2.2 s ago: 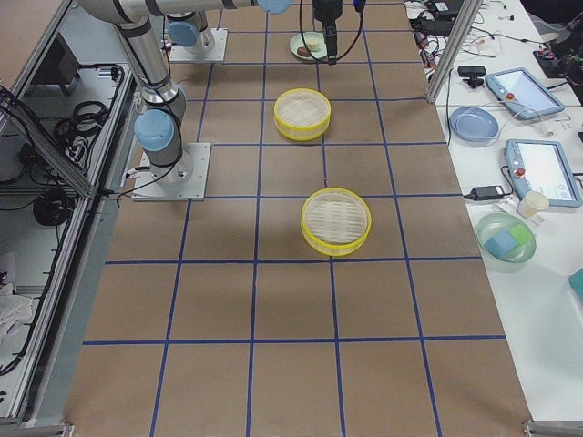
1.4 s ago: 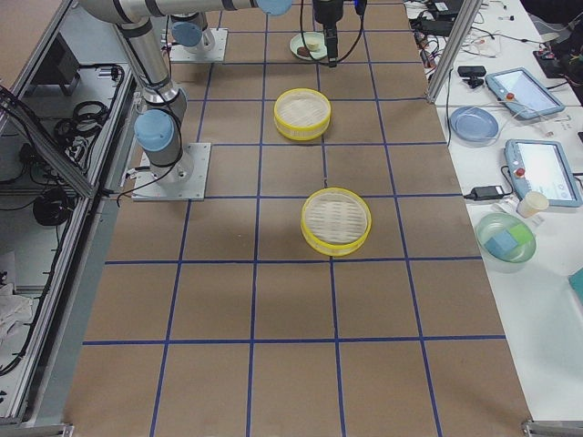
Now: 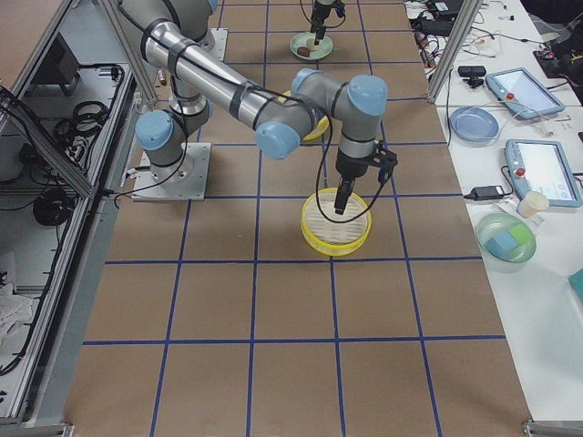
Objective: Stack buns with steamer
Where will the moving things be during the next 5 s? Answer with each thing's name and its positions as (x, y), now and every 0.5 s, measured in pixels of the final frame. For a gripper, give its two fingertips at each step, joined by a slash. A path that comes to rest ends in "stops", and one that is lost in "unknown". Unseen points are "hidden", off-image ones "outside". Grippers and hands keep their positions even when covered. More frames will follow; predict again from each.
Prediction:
yellow steamer tray: (336, 221) (336, 221) (336, 221) (336, 220) (335, 217) (333, 197) (330, 175) (325, 152) (318, 136) (311, 120) (305, 107)
white bun: (313, 44) (315, 42) (316, 40) (317, 40) (317, 45) (306, 77) (300, 95) hidden hidden hidden hidden
robot's left gripper: (312, 35)/(316, 46) (310, 41)/(313, 50) (315, 43)/(316, 45) (326, 30)/(327, 32) (316, 50)/(317, 51) (302, 80)/(302, 81) (298, 97)/(299, 101) (296, 91)/(300, 103) (300, 81)/(304, 95) (315, 48)/(319, 62) (323, 27)/(325, 39)
robot's right gripper: (347, 189)/(339, 212) (343, 228)/(338, 253) (343, 238)/(342, 262) (339, 242)/(338, 255) (336, 244)/(336, 246) (336, 230)/(336, 233) (330, 198)/(330, 201) (327, 176)/(326, 178) (321, 163)/(321, 165) (307, 151)/(307, 153) (299, 123)/(298, 125)

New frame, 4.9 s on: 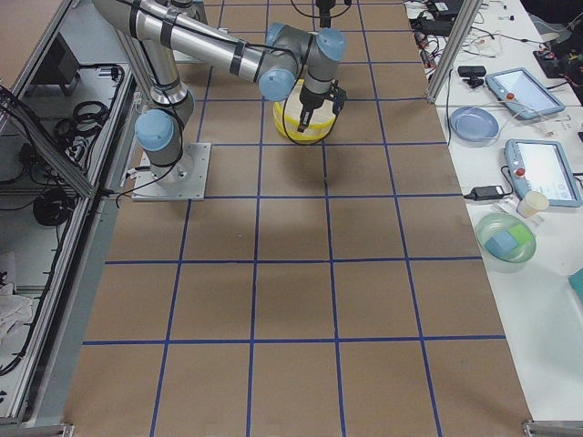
yellow steamer tray: (305, 108) (305, 102) (305, 96) (304, 98) stops
robot's left gripper: (322, 30)/(325, 43) (320, 26)/(322, 37) (313, 30)/(315, 42) (307, 39)/(310, 50) (304, 45)/(307, 55) (303, 51)/(305, 57) (305, 52)/(306, 53) (318, 38)/(318, 39) (323, 26)/(323, 27) stops
robot's right gripper: (301, 131)/(301, 132) (296, 112)/(295, 113) (296, 110)/(295, 112) (294, 115)/(293, 116) (295, 117)/(294, 118) (295, 119)/(295, 120) (295, 120)/(294, 121) (295, 120)/(294, 121) (295, 120)/(294, 121) (295, 118)/(293, 123) (299, 111)/(294, 121)

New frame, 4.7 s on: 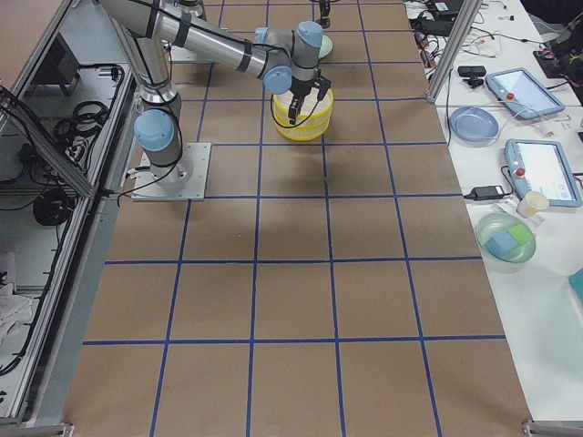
brown bun: hidden hidden hidden hidden (297, 73) (295, 78) (293, 85) stops
robot's left gripper: (323, 25)/(323, 26) (323, 22)/(323, 23) (317, 20)/(317, 21) (302, 44)/(303, 46) (297, 71)/(298, 72) (293, 83)/(296, 88) (291, 77)/(299, 88) (299, 55)/(305, 67) (302, 11)/(306, 23) outside outside
robot's right gripper: (296, 117)/(293, 123) (305, 100)/(299, 113) (313, 63)/(305, 79) (312, 38)/(303, 55) stops

